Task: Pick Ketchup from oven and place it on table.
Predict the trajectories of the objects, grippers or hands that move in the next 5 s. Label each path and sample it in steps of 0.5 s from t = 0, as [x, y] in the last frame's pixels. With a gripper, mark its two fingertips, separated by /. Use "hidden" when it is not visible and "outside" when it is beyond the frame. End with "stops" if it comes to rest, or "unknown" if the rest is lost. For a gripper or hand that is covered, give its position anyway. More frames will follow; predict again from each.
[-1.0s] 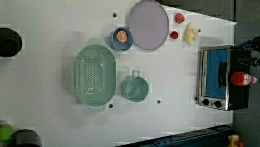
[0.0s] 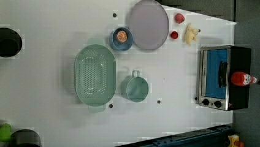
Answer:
red ketchup bottle: [243, 79] [243, 79] [243, 79] [244, 79] [247, 78] [250, 76] [246, 68] [206, 78] [181, 80] [174, 77] [172, 74]
black robot gripper: outside outside outside [249, 70]/[248, 89] [249, 72]/[248, 85] [250, 73]/[250, 85] outside [193, 75]/[195, 88] [181, 74]/[184, 86] [177, 68]/[181, 82] [180, 59]/[185, 76]

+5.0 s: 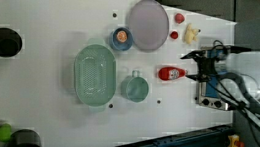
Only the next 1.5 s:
black robot gripper: [180, 58]/[185, 76] [204, 56]/[209, 76] [228, 54]/[232, 76] [249, 53]/[253, 77]

